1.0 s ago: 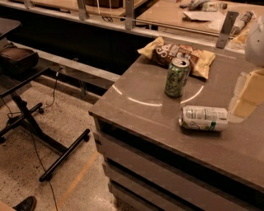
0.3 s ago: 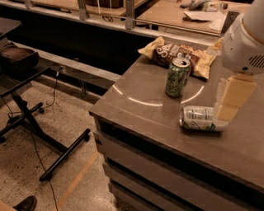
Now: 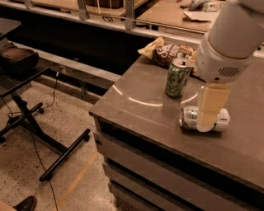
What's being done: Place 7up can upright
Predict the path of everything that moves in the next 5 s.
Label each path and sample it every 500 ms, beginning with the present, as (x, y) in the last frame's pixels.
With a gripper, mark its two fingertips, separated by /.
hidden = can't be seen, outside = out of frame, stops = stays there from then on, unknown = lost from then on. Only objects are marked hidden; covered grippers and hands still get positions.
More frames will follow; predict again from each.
white and green 7up can: (204, 119) (204, 119) (204, 119) (204, 118) (205, 115) (206, 110) (209, 101) (208, 101) (212, 105) (214, 99) (216, 93)
robot gripper: (203, 129)/(188, 63) (196, 134)/(181, 75) (193, 136)/(179, 84) (194, 133)/(185, 95) (196, 127)/(192, 104) (196, 122)/(193, 98) (197, 111)/(196, 89) (197, 107)/(199, 85) (202, 108)/(207, 87) (206, 101)/(212, 82) (211, 94)/(217, 77)

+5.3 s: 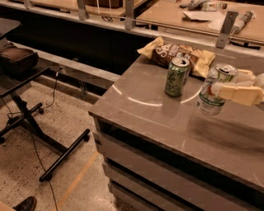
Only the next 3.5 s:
white and green 7up can: (217, 89) (219, 91) (217, 95) (215, 99) (214, 103) (214, 106) stops
robot gripper: (214, 89)/(221, 74) (213, 94)/(222, 76) (211, 99)/(219, 79) (209, 104)/(217, 82) (209, 107)/(216, 85) (214, 114)/(216, 83) (230, 119)/(225, 73) (240, 119)/(233, 67)

